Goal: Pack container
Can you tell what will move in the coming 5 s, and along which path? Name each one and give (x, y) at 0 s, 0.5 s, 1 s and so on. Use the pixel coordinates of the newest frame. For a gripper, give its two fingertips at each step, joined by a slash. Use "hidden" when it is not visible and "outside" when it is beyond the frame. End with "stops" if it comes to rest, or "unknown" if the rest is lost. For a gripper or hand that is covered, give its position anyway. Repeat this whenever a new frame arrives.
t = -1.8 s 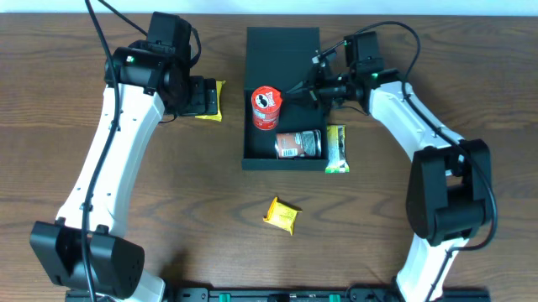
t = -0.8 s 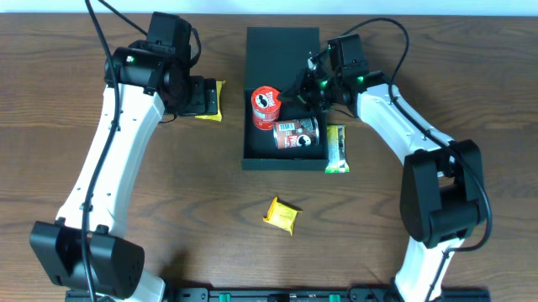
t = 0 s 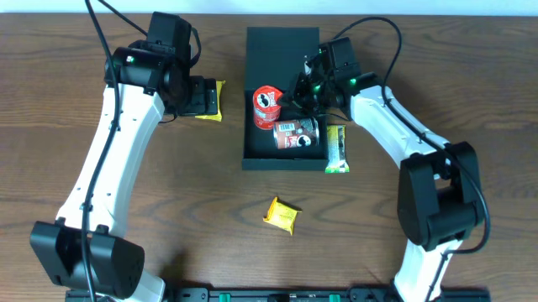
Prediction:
red Pringles can: (267, 107) (268, 109) (279, 109) (273, 115) (270, 117) (271, 117) (274, 117) (279, 118) (283, 120) (287, 123) (287, 117)
brown Pringles can: (296, 133) (297, 135) (297, 139) (299, 144) (299, 146) (299, 146) (299, 146) (299, 146) (299, 147) (299, 148) (298, 143)
right gripper: (277, 100)/(278, 104) (278, 99)/(280, 103) (298, 96)/(299, 101) (299, 96)/(300, 101) (288, 103)/(290, 107) (282, 108)/(284, 112) (287, 110)/(289, 114) (294, 111)/(296, 116) (298, 114)/(302, 119) (303, 117)/(307, 123) (297, 126)/(303, 131)

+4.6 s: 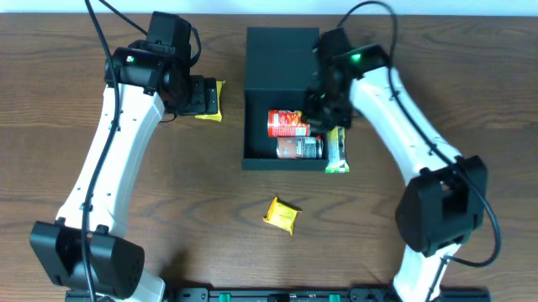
red Pringles can: (288, 123) (287, 116) (286, 109) (285, 109) (284, 115) (284, 116) (285, 114) (285, 114) (285, 114) (288, 114) hidden
brown Pringles can: (299, 148) (298, 141) (296, 135) (295, 136) stops
left gripper: (214, 96)/(192, 96) (214, 97)/(192, 97) (214, 97)/(192, 97) (215, 97)/(193, 97) (216, 95)/(194, 95) (222, 95)/(196, 94) (233, 95)/(199, 91) stops
right gripper: (303, 117)/(308, 123) (296, 128)/(301, 133) (288, 138)/(294, 142) (282, 137)/(288, 141) (276, 128)/(282, 133) (280, 122)/(286, 126) (291, 116)/(296, 120) (275, 113)/(281, 117) (260, 110)/(266, 113) (261, 113)/(266, 117) (264, 114)/(270, 117)

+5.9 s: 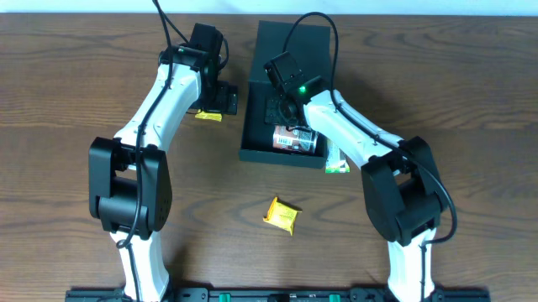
left gripper: (233, 101)/(199, 96) (233, 102)/(199, 97) (233, 102)/(199, 97) (232, 102)/(199, 98) (231, 100)/(198, 96) (229, 97)/(198, 91) (229, 94)/(198, 89) (231, 93)/(197, 90) (228, 94)/(200, 91) (224, 96)/(202, 93) (221, 98)/(201, 95)
right gripper: (268, 117)/(274, 120) (260, 116)/(266, 119) (262, 122)/(268, 125) (263, 118)/(269, 122) (273, 113)/(279, 117) (305, 93)/(313, 96) (338, 75)/(349, 78) (345, 81)/(357, 83) stops

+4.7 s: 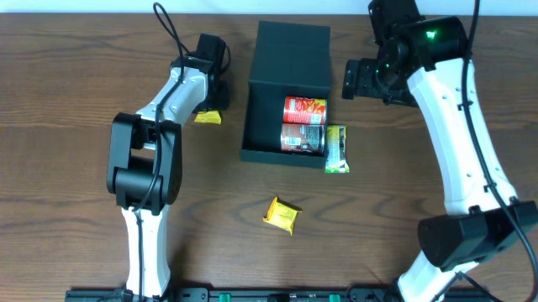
yellow snack packet: (210, 103) (209, 103) (223, 102) (246, 105) (261, 108) (271, 111) (271, 116) stops
left gripper: (223, 97)/(203, 94) (222, 96)/(202, 93) (236, 95)/(216, 91) (260, 99)/(241, 94) (274, 104)/(256, 99) (283, 108)/(265, 103) (284, 112)/(265, 107) (286, 112)/(264, 106) (283, 109)/(261, 103) (266, 95)/(244, 89) (210, 81)/(188, 80)
right gripper: (346, 81)/(357, 83) (345, 80)/(357, 82) (345, 80)/(356, 81) (345, 80)/(356, 81) (345, 80)/(356, 81) (345, 81)/(357, 83) (346, 81)/(357, 83) (346, 81)/(357, 83) (345, 84)/(358, 86) (345, 98)/(361, 101) (339, 137)/(373, 142)

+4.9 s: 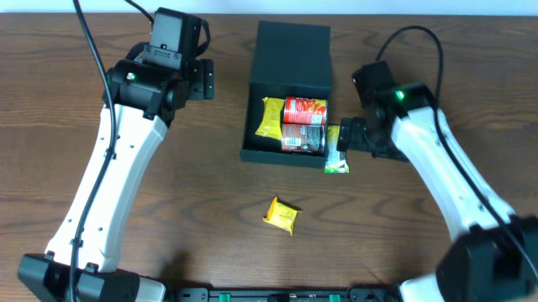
green and yellow snack bar: (336, 149) (336, 149) (336, 149) (336, 149) (336, 149) (337, 149) (341, 149) (342, 148) (340, 132) (339, 113) (311, 114)
right gripper: (340, 136)/(375, 141) (334, 143)/(367, 148) (327, 144)/(359, 148) (324, 146)/(355, 150) (324, 146)/(354, 150) (325, 146)/(352, 150) (331, 148)/(350, 150) (332, 147)/(350, 150) (331, 131)/(349, 133) (329, 112)/(348, 115) (298, 108)/(322, 109)

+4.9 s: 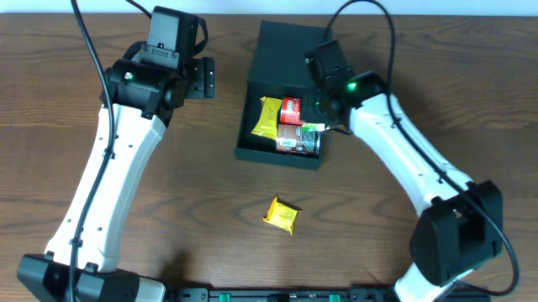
green and yellow snack bar: (314, 108) (300, 132) (298, 131) (285, 130) (262, 131) (256, 131) stops
left gripper: (212, 79)/(189, 78) (198, 76)/(171, 76) (205, 78)/(166, 78) (206, 79)/(166, 79) stops
right gripper: (304, 108)/(324, 109) (285, 108)/(318, 110) (305, 117)/(320, 119) (285, 122)/(295, 125) (280, 126)/(288, 130) (284, 125)/(291, 130) (272, 120)/(279, 123) (265, 114)/(272, 116) (265, 110)/(272, 113) (261, 113)/(267, 115) (260, 114)/(266, 117)

